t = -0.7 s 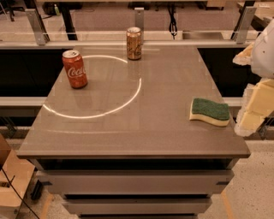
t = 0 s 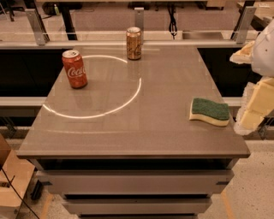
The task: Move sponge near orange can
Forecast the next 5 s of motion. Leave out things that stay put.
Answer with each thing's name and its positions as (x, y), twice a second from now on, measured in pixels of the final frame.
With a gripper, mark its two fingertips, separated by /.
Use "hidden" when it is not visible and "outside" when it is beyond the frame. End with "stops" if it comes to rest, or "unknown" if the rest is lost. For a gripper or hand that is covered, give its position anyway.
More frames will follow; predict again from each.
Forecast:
green and yellow sponge: (209, 112) (209, 112) (209, 112) (209, 112) (209, 112) (209, 112) (210, 110) (208, 109) (205, 108) (195, 81) (191, 70)
robot gripper: (239, 131)/(231, 59) (230, 129)/(220, 62) (221, 127)/(209, 65) (213, 126)/(206, 71) (205, 125)/(203, 76) (200, 123)/(201, 83) (201, 118)/(203, 90) (200, 114)/(202, 94) (196, 112)/(197, 94) (187, 86)/(189, 66) (182, 76)/(185, 56)

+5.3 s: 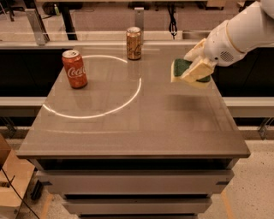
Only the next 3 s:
green and yellow sponge: (191, 73) (179, 65) (167, 56) (159, 56) (152, 56) (150, 57) (149, 62)
robot gripper: (182, 78)/(185, 58) (171, 70)/(174, 51) (160, 62)/(164, 44) (152, 61)/(157, 44) (145, 60)/(151, 44) (144, 61)/(152, 42) (143, 65)/(157, 38)

